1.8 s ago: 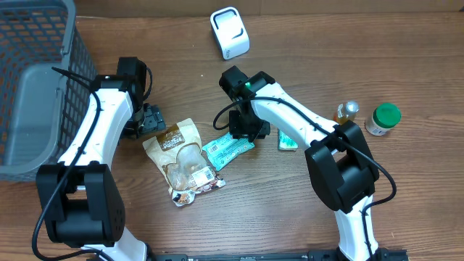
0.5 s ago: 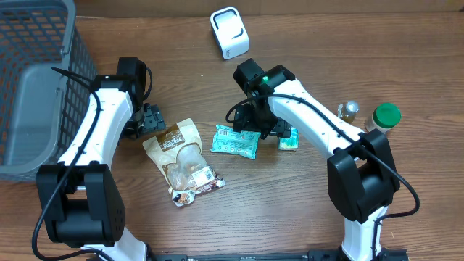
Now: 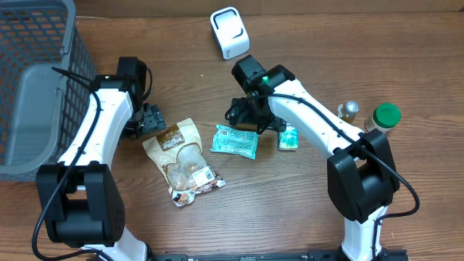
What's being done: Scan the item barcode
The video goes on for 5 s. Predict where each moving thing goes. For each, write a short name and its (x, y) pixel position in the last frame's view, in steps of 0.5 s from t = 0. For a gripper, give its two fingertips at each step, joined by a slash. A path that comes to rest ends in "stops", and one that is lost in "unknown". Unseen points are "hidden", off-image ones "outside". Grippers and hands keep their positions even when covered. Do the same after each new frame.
robot's left gripper: (119, 141)/(153, 129) (119, 141)/(153, 129) (119, 141)/(153, 129) (119, 141)/(153, 129) (119, 141)/(153, 129) (119, 141)/(153, 129) (119, 141)/(153, 129) (122, 130)/(155, 117) (177, 131)/(177, 131) (200, 131)/(200, 131) (208, 127)/(208, 127)

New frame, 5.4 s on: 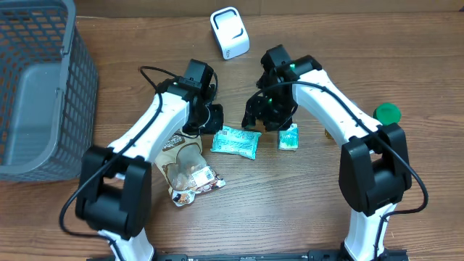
robot's left gripper: (216, 130)/(216, 130) (219, 137)/(219, 137) (219, 137)/(220, 137) (218, 135)/(218, 135) (209, 124)/(209, 124) (142, 114)/(173, 105) (132, 115)/(164, 104) stops
robot's right gripper: (245, 128)/(264, 131) (243, 138)/(258, 142) (239, 140)/(247, 144) (238, 137)/(244, 140) (238, 138)/(240, 139) (238, 137)/(240, 138) (238, 137)/(240, 138) (238, 137)/(240, 138) (239, 138)/(240, 138) (239, 139)/(241, 139) (242, 145)/(243, 146)

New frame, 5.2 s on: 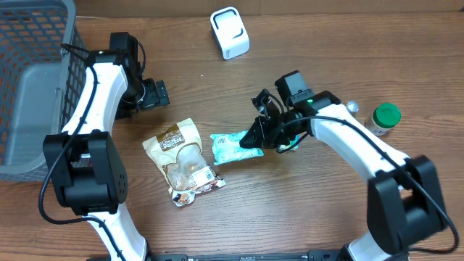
teal wipes packet: (237, 146) (241, 155) (248, 157) (252, 158) (252, 158) (252, 158) (253, 157) stops
robot's right gripper: (244, 145)/(245, 145) (249, 151)/(249, 151) (260, 152)/(260, 152) stops

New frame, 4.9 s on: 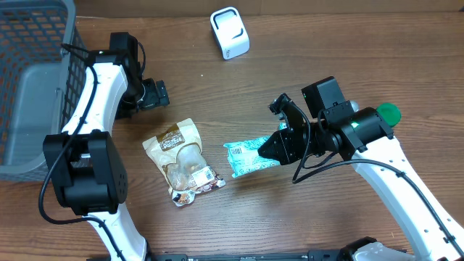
teal wipes packet: (252, 155) (255, 150) (255, 147) (253, 148) (251, 144) (250, 139) (255, 127) (260, 85) (255, 52) (244, 37) (233, 22)
robot's right gripper: (263, 152)/(263, 151) (266, 146)/(266, 146) (266, 143)/(266, 143) (265, 144)/(265, 144) (263, 141)/(263, 141) (262, 135)/(262, 135) (266, 123)/(266, 123) (274, 81)/(274, 81) (261, 29)/(261, 28) (246, 32)/(246, 32) (239, 24)/(239, 24)

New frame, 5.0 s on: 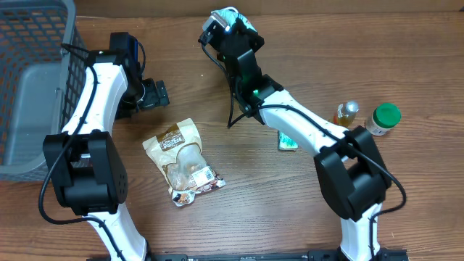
teal wipes packet: (233, 22) (235, 19) (240, 16) (238, 27) (238, 30) (238, 31) (245, 35) (260, 87) (260, 146) stops
robot's right gripper: (239, 24)/(239, 24) (243, 18)/(243, 17) (246, 18)/(246, 18) (243, 25)/(243, 24) (242, 32)/(242, 32) (243, 30)/(243, 30) (252, 32)/(252, 32) (263, 131)/(263, 131) (253, 135)/(279, 124) (239, 130)/(255, 130) (224, 132)/(249, 132)

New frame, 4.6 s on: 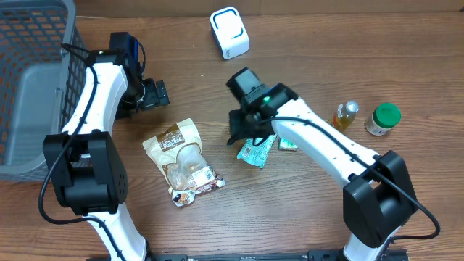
teal wipes packet: (258, 146) (258, 146) (258, 146) (279, 148) (297, 148) stops
small teal tissue pack: (289, 136) (289, 136) hidden hidden (318, 138) stops
beige and brown snack pouch: (183, 162) (183, 162) (183, 162) (183, 162) (183, 162) (183, 162) (183, 162) (184, 162) (194, 158) (215, 157) (224, 160)
robot's right gripper: (233, 132)/(247, 132) (231, 132)/(241, 132) (244, 141)/(244, 141) (267, 148)/(267, 148) (288, 146)/(289, 146) (209, 130)/(213, 129) (180, 145)/(184, 142) (183, 149)/(186, 148) (210, 145)/(213, 144) (240, 151)/(243, 151) (245, 161)/(251, 161)

